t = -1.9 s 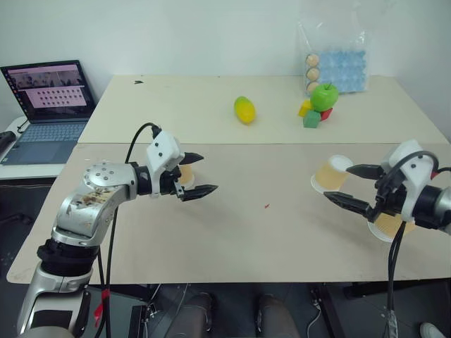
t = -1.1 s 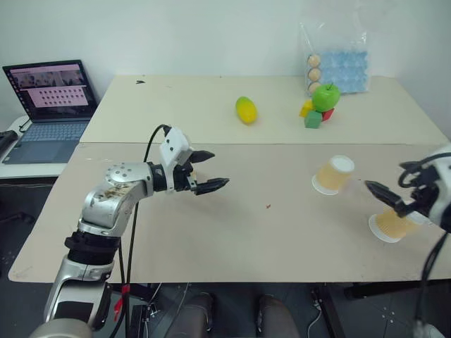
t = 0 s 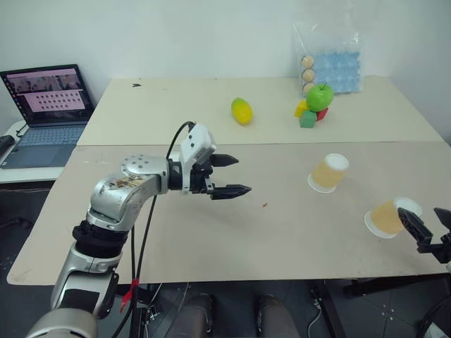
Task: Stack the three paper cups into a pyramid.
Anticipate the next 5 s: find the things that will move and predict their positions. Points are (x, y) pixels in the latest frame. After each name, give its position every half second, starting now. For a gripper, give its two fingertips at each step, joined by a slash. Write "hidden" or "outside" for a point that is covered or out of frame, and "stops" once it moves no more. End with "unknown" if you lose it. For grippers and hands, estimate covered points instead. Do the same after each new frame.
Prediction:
tan paper cup: (391, 218) (388, 215) (388, 215) (382, 191) (313, 195) (273, 187) (250, 182) (245, 183) stops
tan paper cup: (328, 173) (328, 173) (328, 173) (328, 173) (328, 173) (324, 172) (322, 171) (323, 171) (324, 172) (323, 170) (317, 167)
left gripper: (252, 189)/(239, 161) (248, 184)/(235, 158) (245, 184)/(230, 157) (245, 184)/(231, 157) (246, 183)/(232, 154) (241, 180)/(226, 152) (238, 179)/(223, 151) (240, 180)/(225, 152) (243, 182)/(228, 155) (247, 181)/(232, 153) (246, 180)/(231, 152)
right gripper: (397, 208)/(433, 208) (384, 208)/(417, 211) (384, 199)/(408, 198) (374, 179)/(398, 169) (303, 186)/(320, 170) (262, 180)/(276, 165) (240, 176)/(252, 160) (270, 174)/(288, 161) (328, 172)/(355, 162) (341, 176)/(370, 169) (323, 168)/(349, 161)

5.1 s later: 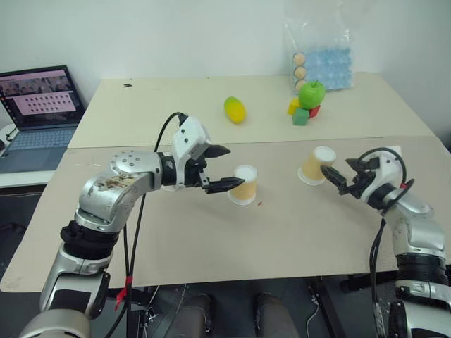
tan paper cup: (316, 166) (311, 164) (307, 162) (294, 170) (274, 186) (274, 182) (280, 179) (279, 179) (278, 178) (271, 180) (267, 183)
left gripper: (245, 180)/(231, 151) (245, 180)/(230, 151) (245, 180)/(229, 151) (244, 180)/(228, 151) (243, 180)/(227, 151) (243, 176)/(225, 145) stops
right gripper: (320, 166)/(345, 160) (309, 161)/(332, 154) (300, 157)/(322, 148) (287, 166)/(306, 153) (267, 184)/(284, 167) (267, 183)/(286, 164) (281, 180)/(296, 163) (285, 178)/(301, 161) (289, 176)/(305, 160) (284, 176)/(300, 159) (287, 180)/(304, 163)

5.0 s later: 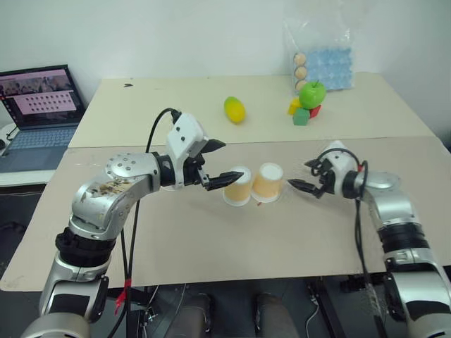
tan paper cup: (170, 172) (170, 172) (170, 172) (170, 172) (170, 172) (172, 171) (175, 166) (203, 151) (264, 127) (269, 143) (265, 153)
left gripper: (245, 173)/(226, 144) (236, 171)/(218, 144) (199, 169)/(179, 144) (172, 167)/(148, 146) (170, 181)/(146, 165) (185, 175)/(161, 163) (192, 159)/(169, 148) (217, 146)/(198, 131) (282, 126)/(265, 103) (288, 144)/(274, 117) (283, 155)/(270, 128)
right gripper: (287, 180)/(304, 163) (321, 163)/(339, 140) (285, 172)/(294, 145) (266, 173)/(272, 146) (263, 166)/(271, 139) (267, 159)/(276, 130) (269, 157)/(279, 129) (278, 160)/(290, 132) (297, 170)/(313, 142) (300, 171)/(319, 145) (300, 170)/(319, 145)

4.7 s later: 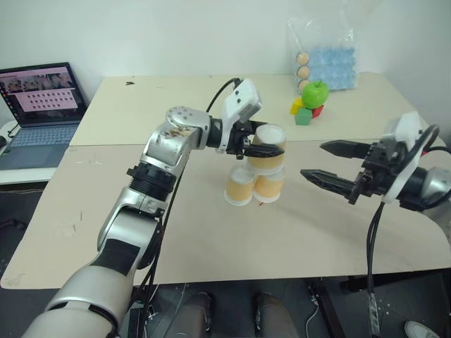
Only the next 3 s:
tan paper cup: (267, 150) (263, 155) (261, 157) (260, 156) (260, 156) (258, 158) (256, 158)
left gripper: (285, 151)/(272, 125) (281, 157)/(269, 130) (278, 159)/(266, 131) (277, 153)/(264, 127) (278, 149)/(265, 125) (265, 119)/(250, 93) (216, 111)/(199, 85)
right gripper: (300, 171)/(319, 146) (300, 169)/(319, 145) (299, 167)/(319, 143) (299, 165)/(319, 141) (299, 163)/(319, 139) (311, 168)/(332, 144) (345, 180)/(364, 160)

